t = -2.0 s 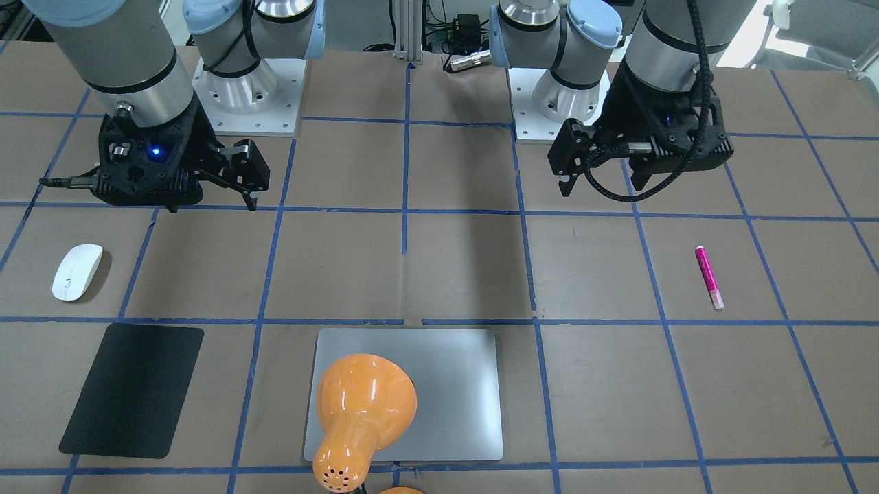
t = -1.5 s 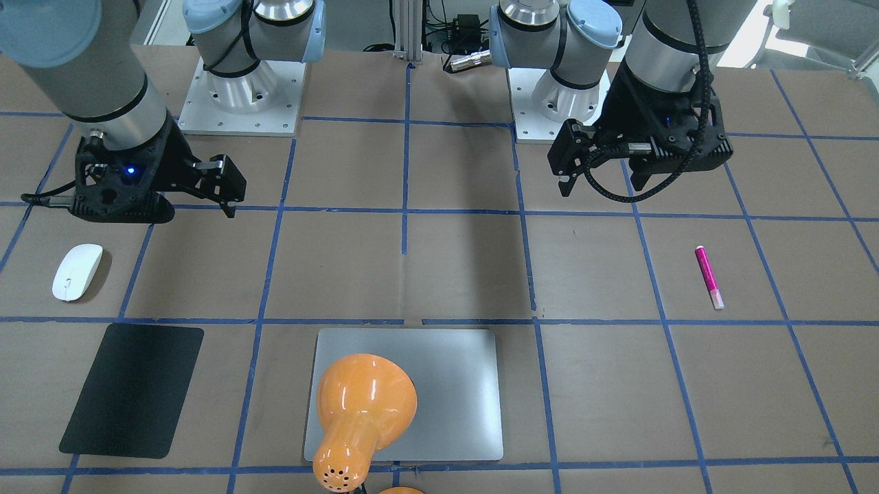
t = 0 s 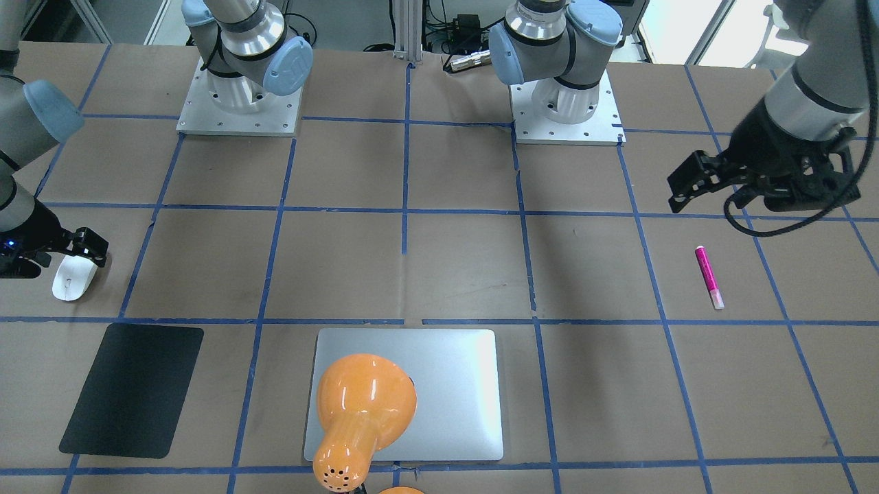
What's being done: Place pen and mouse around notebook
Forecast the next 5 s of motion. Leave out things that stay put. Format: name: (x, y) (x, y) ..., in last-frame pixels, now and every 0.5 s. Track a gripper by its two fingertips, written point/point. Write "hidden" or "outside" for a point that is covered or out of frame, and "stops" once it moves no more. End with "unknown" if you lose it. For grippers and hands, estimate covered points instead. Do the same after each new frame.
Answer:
white computer mouse: (77, 272) (70, 276) (64, 281) (60, 289) (89, 336) (119, 383) (134, 396) stops
pink pen: (709, 277) (709, 277) (709, 277) (709, 277) (712, 278) (715, 280) (704, 278) (615, 273) (511, 267) (442, 265) (411, 265)
robot's left gripper: (731, 203)/(673, 208) (767, 233)/(720, 231) (738, 255)/(695, 251) (726, 262)/(687, 259) (714, 264)/(689, 263) (708, 264)/(700, 264) (692, 262)/(685, 264) (601, 263)/(594, 269) (476, 257)/(473, 266) (405, 262)/(404, 271) (396, 263)/(395, 271)
robot's right gripper: (104, 263)/(52, 263) (102, 272)/(51, 272) (92, 271)/(57, 271) (81, 280)/(46, 279) (103, 331)/(63, 331) (146, 395)/(107, 395) (156, 394)/(118, 393) (159, 388)/(101, 386) (162, 361)/(99, 358) (206, 276)/(140, 275) (235, 215)/(166, 213)

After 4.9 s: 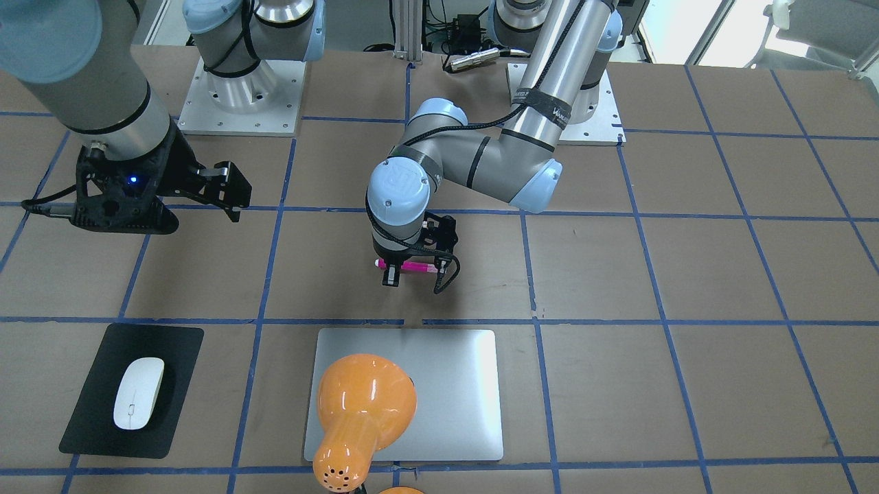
robot's left gripper: (396, 263)/(394, 271) (399, 253)/(394, 281) (442, 231)/(406, 262) (531, 210)/(477, 220) (616, 174)/(556, 177) (629, 169)/(568, 172) stops
robot's right gripper: (235, 221)/(166, 219) (233, 204)/(160, 200) (253, 210)/(179, 210) stops

